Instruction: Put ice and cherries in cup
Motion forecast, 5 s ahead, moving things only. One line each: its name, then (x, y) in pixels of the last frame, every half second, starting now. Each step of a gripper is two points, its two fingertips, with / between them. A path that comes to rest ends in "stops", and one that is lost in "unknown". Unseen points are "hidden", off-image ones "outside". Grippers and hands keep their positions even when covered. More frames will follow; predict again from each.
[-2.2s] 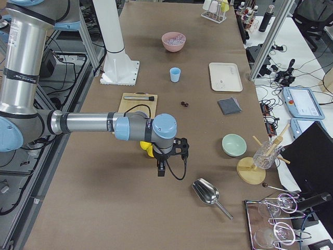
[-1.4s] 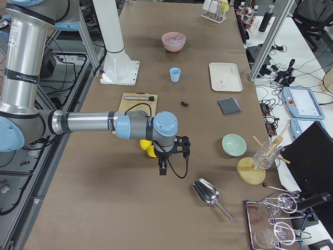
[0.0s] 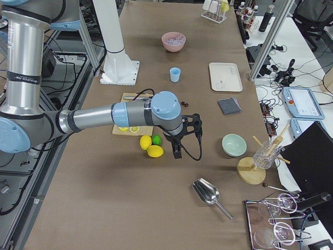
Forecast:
robot's left gripper: outside outside outside/(182, 1) (187, 7)/(183, 10) (182, 19)/(178, 23) (178, 29)/(174, 33) (176, 35)/(172, 40) (174, 38)/(170, 43) (172, 40)/(169, 44) stops
robot's right gripper: (177, 135)/(179, 154) (179, 135)/(183, 154) (183, 133)/(186, 151) (189, 122)/(191, 138) (189, 119)/(191, 134) stops

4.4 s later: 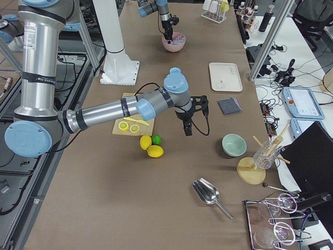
clear ice cube: (170, 43) (170, 42) (170, 41) (172, 43) (176, 50) (178, 57) (175, 62) (173, 66) hidden hidden hidden
robot's left gripper: (172, 41)/(170, 44) (172, 42)/(170, 43) (172, 41)/(171, 42) (173, 40)/(172, 41) (177, 49)/(176, 50) (179, 57)/(178, 57) (176, 63)/(176, 64) (173, 67)/(172, 67) (175, 66)/(174, 66) (175, 64)/(174, 65) (173, 58)/(172, 60)

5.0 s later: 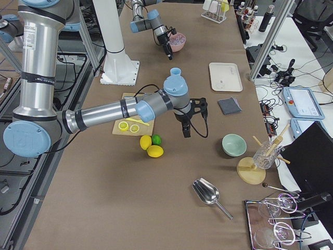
robot's left gripper: (173, 58)/(172, 60) (175, 45)/(172, 48) (179, 37)/(175, 41) (180, 38)/(176, 42) (180, 39)/(176, 43) (179, 40)/(175, 45) (178, 42)/(174, 47) (177, 42)/(173, 47) stops

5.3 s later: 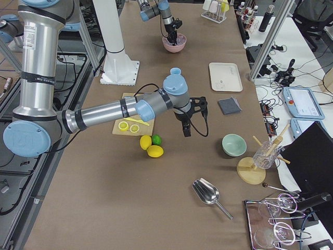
clear ice cube: (175, 45) (176, 46) (177, 47) (177, 48) (176, 57) (176, 61) (177, 64) hidden hidden hidden hidden
robot's left gripper: (176, 45)/(175, 47) (176, 44)/(175, 46) (176, 43)/(175, 45) (178, 48)/(177, 49) (177, 58)/(177, 58) (179, 64)/(178, 64) (178, 65)/(178, 66) (176, 64)/(176, 65) (173, 54)/(170, 57) (172, 38)/(169, 44) (171, 34)/(169, 40)

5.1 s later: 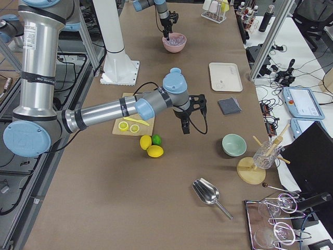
clear ice cube: (173, 44) (173, 44) (173, 44) (173, 44) (173, 44) (173, 43) (174, 43) (174, 43) (176, 49) (178, 55) (178, 60)
robot's left gripper: (172, 34)/(169, 41) (173, 37)/(170, 44) (175, 39)/(173, 45) (176, 39)/(174, 44) (176, 40)/(174, 45) (175, 41)/(174, 45) (175, 42)/(174, 44) (175, 41)/(174, 43) (177, 45)/(176, 46) (179, 55)/(179, 56) (178, 61)/(178, 61)

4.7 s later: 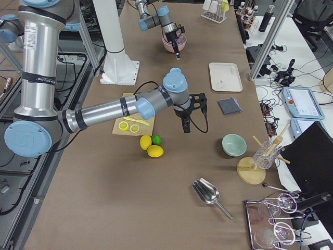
clear ice cube: (179, 58) (178, 61) (176, 65) (176, 66) hidden hidden hidden hidden hidden hidden hidden
robot's left gripper: (179, 57)/(179, 58) (177, 63)/(177, 63) (176, 65)/(177, 66) (176, 64)/(176, 66) (176, 55)/(173, 59) (182, 34)/(178, 41) (185, 11)/(181, 17) (180, 7)/(178, 12) stops
robot's right gripper: (187, 115)/(189, 131) (187, 115)/(188, 131) (187, 116)/(188, 131) (187, 115)/(188, 131) (191, 108)/(192, 123) (194, 96)/(194, 109) (191, 85)/(190, 97) (185, 87)/(184, 97) (184, 93)/(183, 101) (184, 97)/(183, 102) (184, 99)/(183, 104)

